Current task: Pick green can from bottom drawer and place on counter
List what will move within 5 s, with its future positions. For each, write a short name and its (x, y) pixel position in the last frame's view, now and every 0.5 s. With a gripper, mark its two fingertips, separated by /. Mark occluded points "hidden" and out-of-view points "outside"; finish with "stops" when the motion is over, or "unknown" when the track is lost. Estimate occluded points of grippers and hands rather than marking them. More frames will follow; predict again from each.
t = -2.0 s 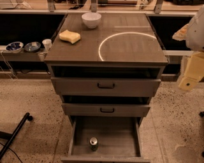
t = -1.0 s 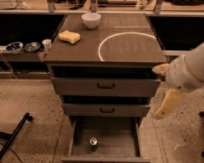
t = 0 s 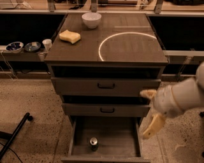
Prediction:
robot gripper: (140, 93)/(142, 137) (138, 108)/(138, 150) (135, 123)/(133, 162) (126, 122)/(122, 157) (119, 122)/(113, 155) (118, 124)/(111, 156) (118, 125)/(110, 156) (117, 125)/(109, 155) (115, 126)/(106, 155) (112, 128)/(104, 155) (107, 129)/(99, 155)

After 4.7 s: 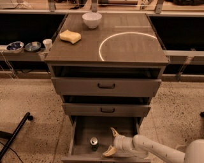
green can: (94, 144) (94, 144) (94, 144) (94, 144) (95, 143) (98, 134) (96, 131) (94, 131) (95, 129) (97, 127) (97, 127)
robot gripper: (111, 128)/(103, 155) (105, 129)/(98, 155) (98, 131)/(92, 153) (92, 133)/(89, 149) (91, 135)/(89, 145) (93, 126)/(92, 135) (91, 123)/(90, 133) (89, 122)/(88, 133) (90, 120)/(89, 132) (91, 118)/(90, 131) (89, 118)/(90, 133)

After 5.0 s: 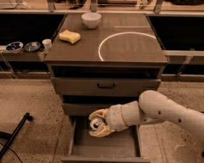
green can: (97, 127) (96, 123) (98, 102) (101, 82) (102, 78) (101, 64) (103, 48) (110, 31) (120, 16) (125, 21) (129, 25)
robot gripper: (89, 118)/(90, 133) (88, 113)/(88, 127) (91, 91)/(89, 103) (94, 71)/(91, 80) (96, 66)/(92, 74) (93, 53)/(90, 61) (95, 36)/(92, 42) (102, 18)/(99, 22) (114, 3)/(112, 6) (119, 8)/(116, 11) (123, 14)/(121, 17)

